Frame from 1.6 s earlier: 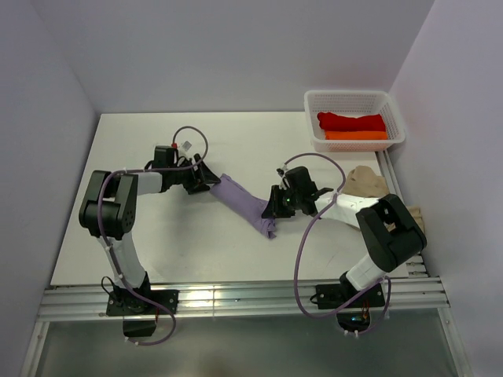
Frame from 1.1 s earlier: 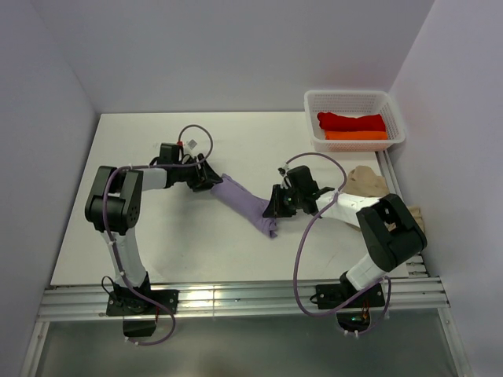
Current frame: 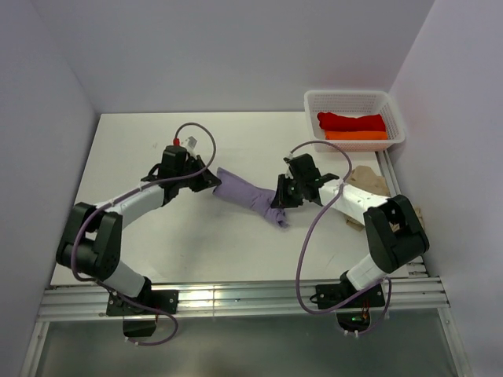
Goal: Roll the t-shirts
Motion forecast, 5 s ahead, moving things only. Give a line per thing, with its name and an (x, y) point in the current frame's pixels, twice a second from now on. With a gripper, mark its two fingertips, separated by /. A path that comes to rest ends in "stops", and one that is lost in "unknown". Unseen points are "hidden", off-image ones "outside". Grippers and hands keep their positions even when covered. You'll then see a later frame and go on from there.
rolled purple t-shirt: (250, 196) (249, 200) (248, 203) (247, 206) (249, 199) (256, 186) (261, 188) (262, 197) stops
robot's left gripper: (219, 181)/(219, 181) (212, 201)/(212, 201) (211, 203)/(211, 203) (211, 203)/(211, 203) (213, 201)/(213, 201) (228, 170)/(228, 170) (227, 192)/(227, 192) (214, 202)/(227, 192) (206, 200)/(221, 188) (218, 198)/(232, 187) (228, 196)/(240, 187)
robot's right gripper: (273, 206)/(277, 206) (268, 205)/(277, 206) (273, 204)/(289, 207) (266, 205)/(278, 209) (272, 205)/(273, 206) (284, 171)/(287, 172) (285, 196)/(287, 197) stops

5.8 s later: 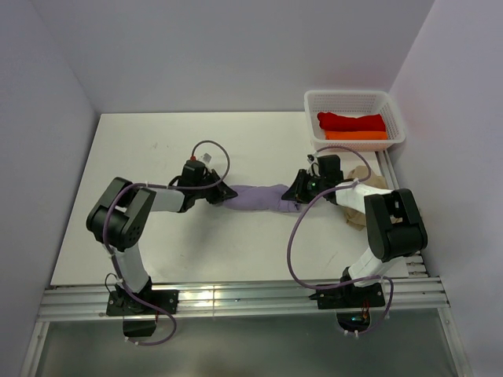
rolled purple t-shirt: (262, 198) (279, 149) (310, 116) (295, 134) (258, 149) (276, 151) (289, 156) (292, 161) stops
white plastic basket: (354, 121) (354, 121) (352, 121) (337, 127) (291, 146) (286, 149) stops
rolled red t-shirt: (351, 123) (351, 123) (350, 123) (335, 127) (291, 147) (286, 150) stops
rolled orange t-shirt: (356, 136) (356, 136) (355, 136) (340, 141) (297, 162) (293, 166) (293, 167) (294, 167) hidden hidden hidden
robot's left gripper: (236, 195)/(236, 195) (252, 150)/(252, 150) (305, 114)/(305, 114) (294, 131)/(294, 131) (244, 133)/(244, 133) (260, 142)/(260, 142) (265, 157)/(265, 157) (267, 165)/(267, 165) (263, 166)/(271, 164) (263, 166)/(266, 165) (259, 166)/(268, 164)
robot's right gripper: (283, 197)/(286, 199) (298, 152)/(301, 154) (325, 113)/(327, 115) (312, 137)/(314, 139) (270, 160)/(273, 161) (296, 148)/(299, 149) (311, 151)/(314, 152) (314, 154)/(317, 156) (315, 155)/(322, 157) (323, 149)/(331, 152) (323, 139)/(329, 141)

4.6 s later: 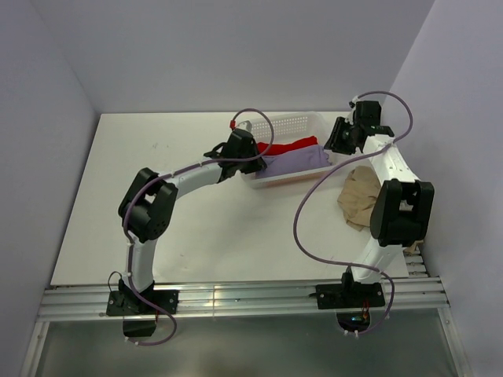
rolled purple t-shirt: (292, 162) (291, 163) (289, 164) (288, 164) (288, 164) (289, 163) (287, 163) (285, 163) (284, 163) (291, 159) (312, 145)
white plastic basket: (288, 148) (287, 149) (286, 149) (286, 149) (287, 149) (288, 149) (286, 149) (285, 149) (284, 149) (291, 145) (312, 134)
rolled red t-shirt: (286, 147) (285, 147) (284, 148) (285, 148) (285, 147) (286, 147) (285, 147) (284, 147) (283, 147) (290, 143) (310, 131)
robot's left gripper: (262, 166)/(265, 166) (258, 166)/(268, 163) (256, 163)/(264, 160) (254, 155)/(258, 154) (261, 146)/(265, 145) (268, 161)/(271, 160) (259, 158)/(264, 157) (243, 147)/(252, 143) (223, 163)/(234, 158) (238, 156)/(241, 154) (272, 139)/(278, 136)
robot's right gripper: (325, 147)/(332, 150) (317, 141)/(321, 142) (310, 158)/(310, 158) (310, 160)/(310, 160) (312, 152)/(313, 153) (318, 155)/(318, 155) (320, 159)/(320, 159) (306, 146)/(313, 148) (300, 171)/(309, 173) (285, 191)/(290, 193) (322, 164)/(327, 169)

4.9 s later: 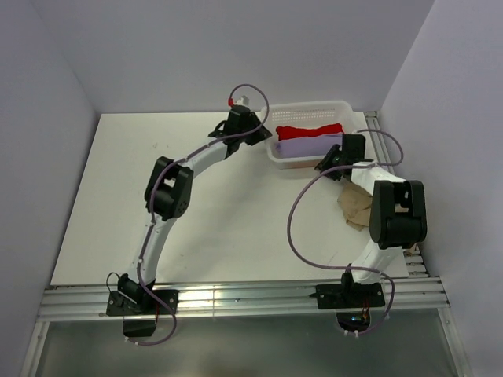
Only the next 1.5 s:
rolled purple t-shirt: (310, 146) (324, 141) stops
white plastic basket: (310, 134) (321, 128) stops
robot's left gripper: (268, 137)/(272, 135) (269, 148)/(284, 143) (224, 150)/(245, 145) (186, 191)/(206, 186)
robot's right gripper: (316, 168)/(321, 171) (320, 148)/(335, 160) (311, 163)/(330, 170) (315, 190)/(334, 190)

